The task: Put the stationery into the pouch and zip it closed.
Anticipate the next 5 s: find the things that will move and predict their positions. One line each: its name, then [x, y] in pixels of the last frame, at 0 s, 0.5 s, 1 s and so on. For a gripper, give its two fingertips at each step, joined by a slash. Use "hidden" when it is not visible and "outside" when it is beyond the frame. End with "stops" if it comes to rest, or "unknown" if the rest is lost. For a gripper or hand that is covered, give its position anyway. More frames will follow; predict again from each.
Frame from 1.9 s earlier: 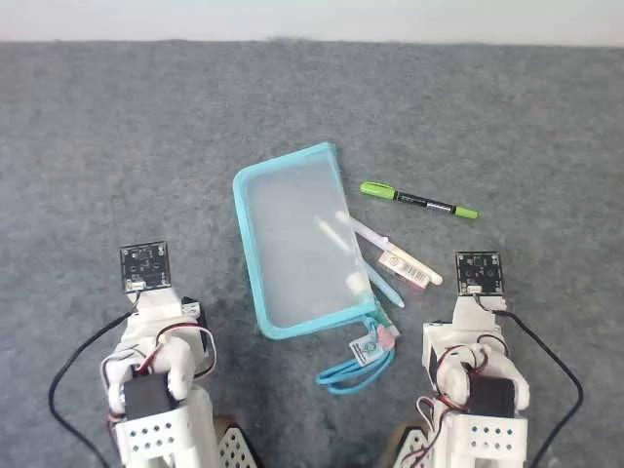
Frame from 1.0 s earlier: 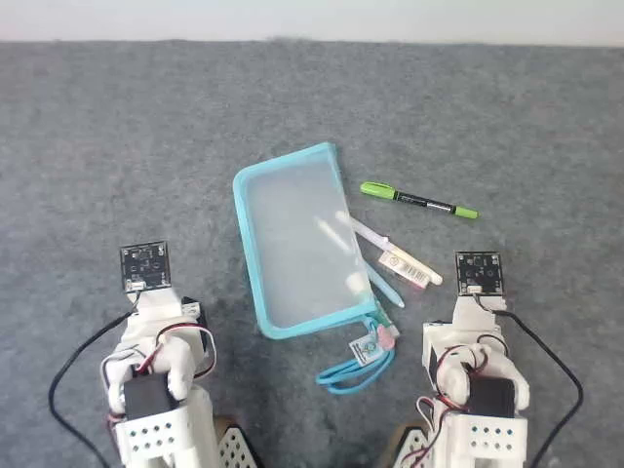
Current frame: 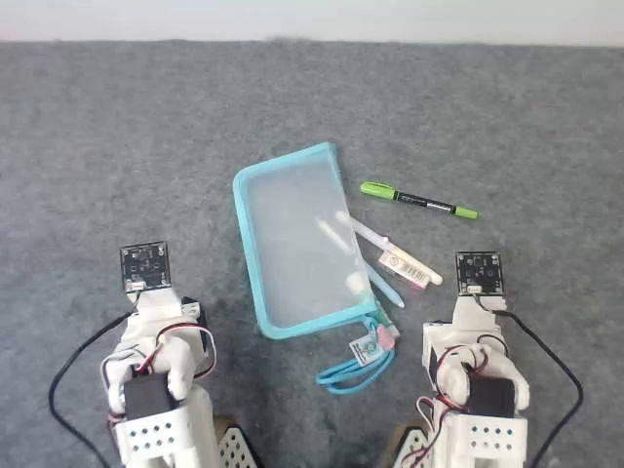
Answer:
translucent zip pouch with blue trim: [303, 241] [303, 241] [303, 241] [303, 241] [303, 241] [303, 241] [303, 241] [303, 241] [303, 241] [294, 226] [282, 208]
right gripper: [454, 320]/[463, 320] [454, 320]/[463, 320] [436, 305]/[445, 303] [418, 290]/[427, 287] [392, 280]/[402, 275] [371, 291]/[384, 281] [372, 312]/[388, 298] [370, 324]/[389, 308] [358, 348]/[377, 329] [345, 325]/[365, 306] [334, 289]/[355, 273]

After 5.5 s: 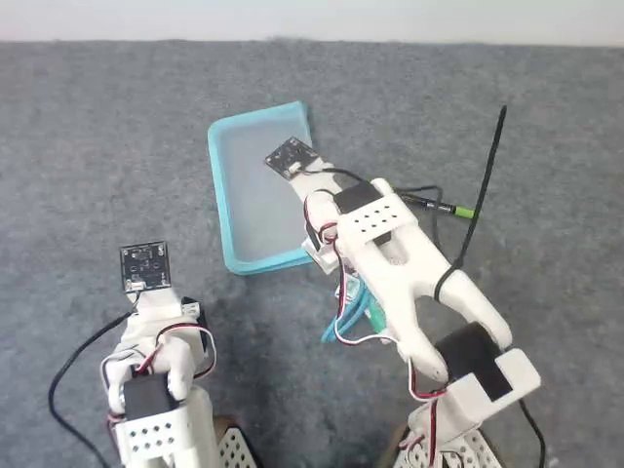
translucent zip pouch with blue trim: [270, 189] [273, 196] [277, 202] [278, 204] [278, 202] [290, 205] [298, 212] [298, 214] stops
right gripper: [322, 254]/[344, 239] [333, 269]/[355, 255] [344, 284]/[366, 271] [346, 287]/[368, 274] [344, 281]/[364, 267] [363, 271]/[383, 260] [372, 268]/[391, 258] [363, 280]/[381, 268] [358, 299]/[376, 284] stops

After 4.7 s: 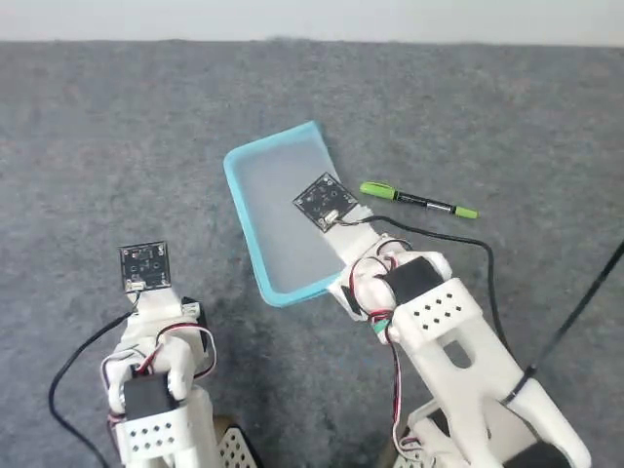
translucent zip pouch with blue trim: [293, 214] [293, 214] [294, 211] [295, 209] [296, 203] [296, 205] [298, 209] [298, 210] [289, 208] [297, 190] [287, 187]
left gripper: [173, 304]/[182, 302] [173, 304]/[182, 302] [173, 304]/[182, 302] [173, 304]/[182, 302] [173, 304]/[182, 302] [176, 302]/[188, 300] [187, 270]/[209, 267] [192, 222]/[225, 218] [208, 197]/[257, 195] [240, 214]/[285, 220] [238, 224]/[280, 230]
right gripper: [356, 295]/[374, 280] [357, 307]/[376, 291] [361, 308]/[376, 294] [372, 297]/[379, 291] [381, 278]/[387, 275] [382, 265]/[389, 261] [381, 273]/[388, 269] [380, 276]/[387, 272] [362, 270]/[369, 265] [334, 208]/[341, 203] [283, 229]/[289, 223]

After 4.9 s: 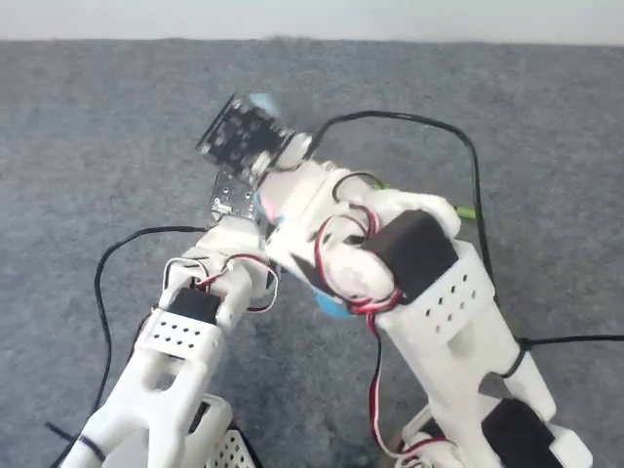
translucent zip pouch with blue trim: [283, 185] [304, 195] [322, 190] [312, 186] [302, 181] [303, 182] [310, 184] [307, 183] [300, 179] [305, 179] [318, 180]
left gripper: [249, 222]/[291, 230] [198, 233]/[238, 231] [198, 218]/[243, 211] [176, 215]/[209, 207] [154, 211]/[175, 203] [147, 206]/[171, 198] [146, 207]/[176, 199] [129, 211]/[159, 201] [111, 213]/[140, 201] [120, 211]/[149, 200] [153, 211]/[187, 204]
right gripper: [284, 218]/[290, 213] [282, 269]/[288, 262] [297, 228]/[303, 222] [295, 257]/[300, 251] [292, 287]/[297, 280] [297, 299]/[302, 292] [299, 293]/[304, 286] [299, 285]/[304, 278] [304, 283]/[309, 276] [326, 263]/[332, 257] [338, 232]/[345, 227]

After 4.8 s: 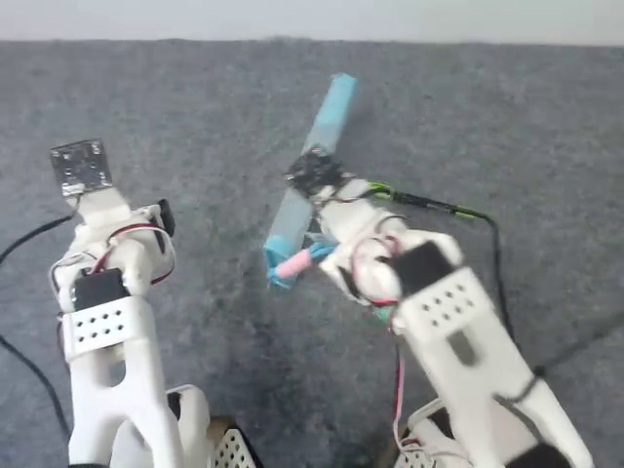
translucent zip pouch with blue trim: [309, 180] [332, 180] [346, 178] [335, 188] [344, 217] [352, 208] [369, 203] stops
left gripper: [134, 208]/[164, 199] [182, 215]/[221, 211] [227, 225]/[269, 227] [212, 223]/[246, 223] [153, 202]/[191, 192] [145, 203]/[182, 193] stops
right gripper: [344, 249]/[351, 244] [330, 208]/[336, 203] [313, 173]/[320, 168] [297, 184]/[304, 179] [335, 240]/[341, 235] [463, 276]/[471, 275] [488, 301]/[496, 302] [444, 307]/[460, 301] [409, 304]/[432, 295] [387, 288]/[414, 282] [400, 273]/[424, 269]

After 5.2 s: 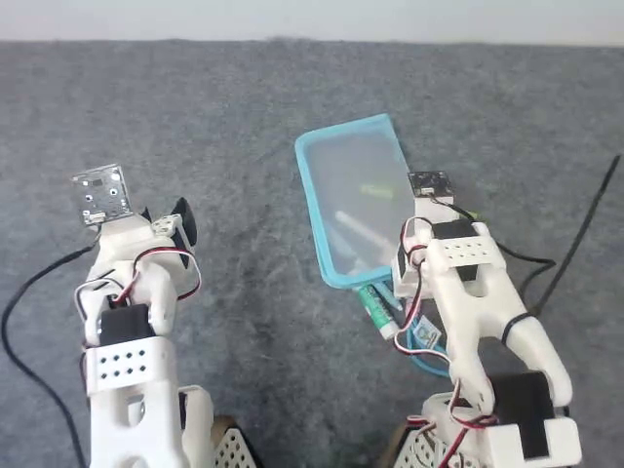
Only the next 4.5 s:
translucent zip pouch with blue trim: [369, 202] [352, 188] [335, 173] [324, 195] [325, 207] [297, 178] [280, 190] [289, 207] [291, 216] [291, 221]
left gripper: [146, 207]/[183, 197] [148, 209]/[185, 200] [150, 211]/[187, 202] [142, 195]/[180, 185] [208, 212]/[249, 212] [260, 235]/[300, 247] [197, 221]/[235, 217] [182, 219]/[220, 213] [228, 226]/[270, 229] [246, 226]/[291, 235]
right gripper: [409, 267]/[431, 264] [378, 229]/[393, 226] [346, 192]/[355, 188] [335, 241]/[342, 236] [337, 272]/[344, 266] [308, 218]/[315, 212] [294, 244]/[300, 238] [327, 291]/[333, 285] [339, 304]/[345, 298] [329, 307]/[335, 301]

